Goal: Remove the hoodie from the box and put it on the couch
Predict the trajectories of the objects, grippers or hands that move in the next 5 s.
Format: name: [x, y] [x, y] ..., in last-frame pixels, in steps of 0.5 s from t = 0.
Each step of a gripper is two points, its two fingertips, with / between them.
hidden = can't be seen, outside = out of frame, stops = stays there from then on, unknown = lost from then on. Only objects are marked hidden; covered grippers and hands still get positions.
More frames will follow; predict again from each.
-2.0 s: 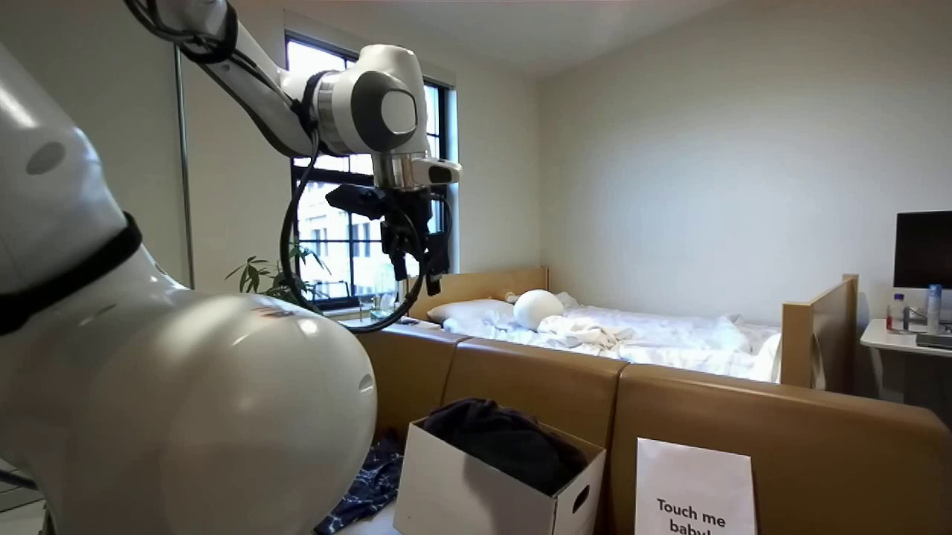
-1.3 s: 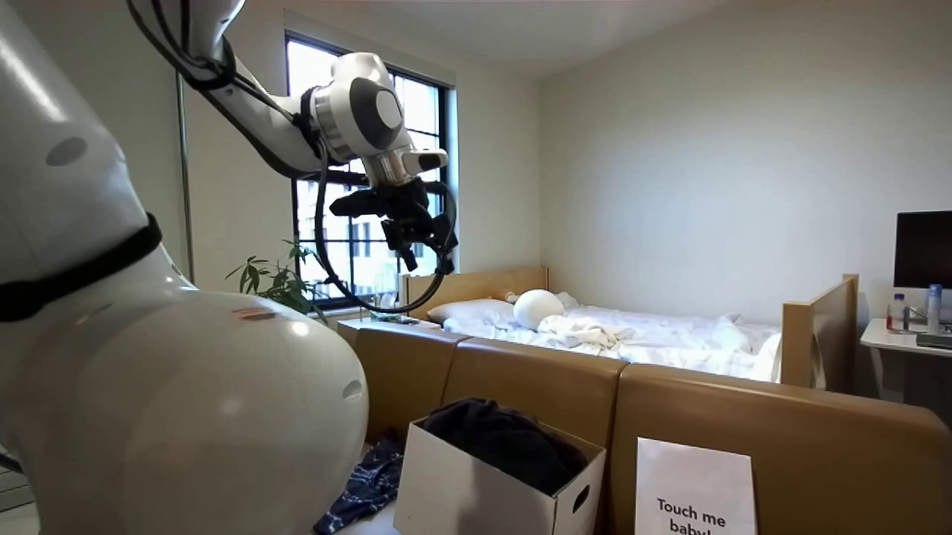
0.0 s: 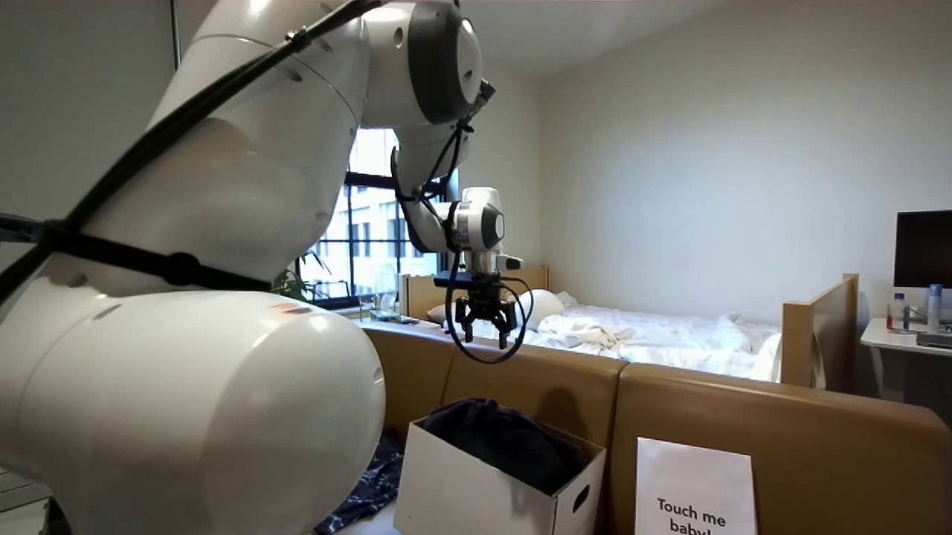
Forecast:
black hoodie: [501, 458] [501, 458] [501, 458] [501, 459] [501, 461] [501, 461] [501, 456] [500, 451] [499, 435] [496, 404] [493, 363]
gripper: [501, 348]/[470, 343] [509, 362]/[479, 355] [517, 382]/[487, 374] [513, 418]/[486, 406] [500, 479]/[474, 468] [490, 486]/[476, 481] [482, 483]/[478, 482] [494, 445]/[491, 444] [492, 371]/[489, 372] [480, 312]/[476, 314] [494, 251]/[491, 253]

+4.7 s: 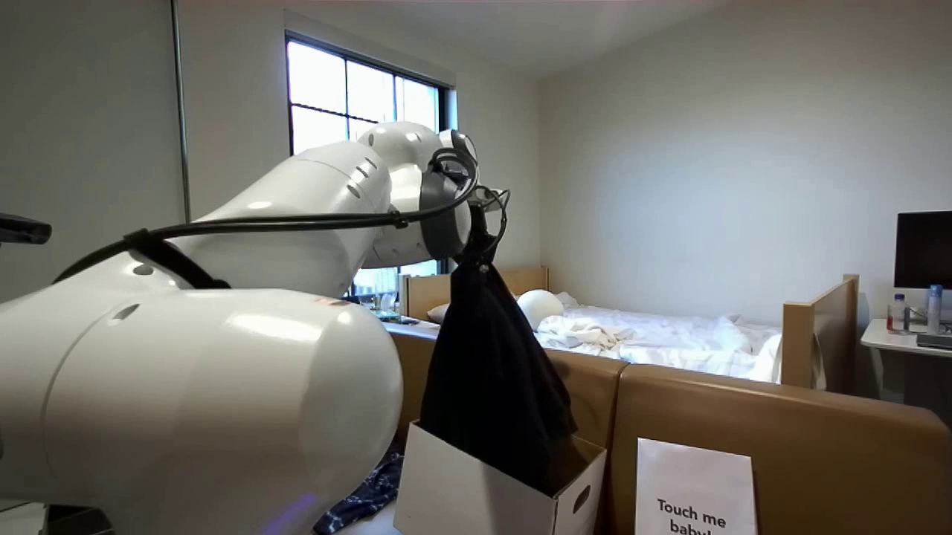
black hoodie: [495, 389] [500, 339] [538, 286] [633, 245] [771, 244] [792, 307] [735, 403] [677, 499] [657, 531] stops
gripper: [483, 284]/[480, 286] [505, 221]/[501, 222] [535, 149]/[532, 150] [622, 69]/[618, 70] outside [732, 107]/[726, 108] [726, 176]/[718, 176] [720, 176]/[689, 173] [690, 175]/[642, 177] [610, 191]/[572, 197] [559, 235]/[527, 233]

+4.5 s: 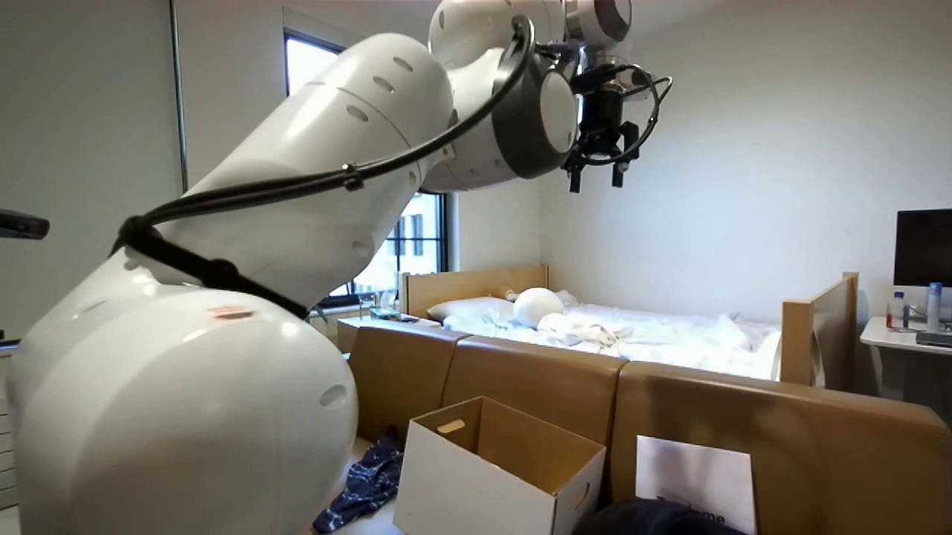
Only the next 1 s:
gripper: [615, 190]/[577, 196] [561, 231]/[529, 230] [555, 252]/[524, 247]

